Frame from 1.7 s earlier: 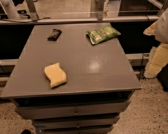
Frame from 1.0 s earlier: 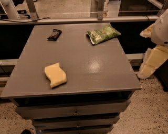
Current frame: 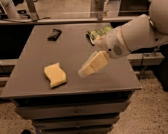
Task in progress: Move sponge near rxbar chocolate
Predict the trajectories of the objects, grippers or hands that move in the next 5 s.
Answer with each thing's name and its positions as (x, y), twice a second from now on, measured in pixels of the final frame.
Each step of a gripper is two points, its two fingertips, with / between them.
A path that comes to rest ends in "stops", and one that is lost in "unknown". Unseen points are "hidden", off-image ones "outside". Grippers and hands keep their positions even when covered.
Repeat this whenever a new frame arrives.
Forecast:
yellow sponge: (55, 75) (55, 75) (55, 75) (55, 75) (55, 75) (55, 75) (55, 75) (55, 75) (56, 73) (57, 70) (57, 68)
white gripper with yellow fingers: (80, 74)/(93, 42) (76, 73)/(90, 41) (70, 77)/(84, 44) (62, 83)/(76, 49) (57, 88)/(72, 54) (54, 93)/(70, 59) (52, 93)/(67, 63) (52, 88)/(64, 67) (53, 83)/(62, 67) (55, 81)/(63, 65) (56, 78)/(64, 63)

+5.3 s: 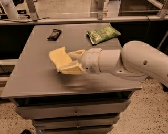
yellow sponge: (61, 59) (61, 58) (62, 54) (67, 45) (72, 36) (72, 31) (71, 30) (69, 30) (67, 31) (65, 31) (65, 31)
white gripper with yellow fingers: (60, 69)/(67, 54) (60, 68)/(67, 53) (60, 64)/(68, 50) (65, 54)/(73, 41) (69, 43)/(77, 33) (70, 37)/(76, 28) (69, 35)/(75, 26) (67, 36)/(73, 27) (65, 36)/(71, 28) (64, 36)/(70, 28) (63, 36)/(70, 27)

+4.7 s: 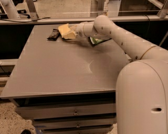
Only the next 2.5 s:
white gripper with yellow fingers: (63, 36)/(69, 28) (63, 36)/(70, 27) (60, 38)/(73, 26) (61, 43)/(77, 26) (69, 48)/(85, 28) (80, 55)/(95, 30)

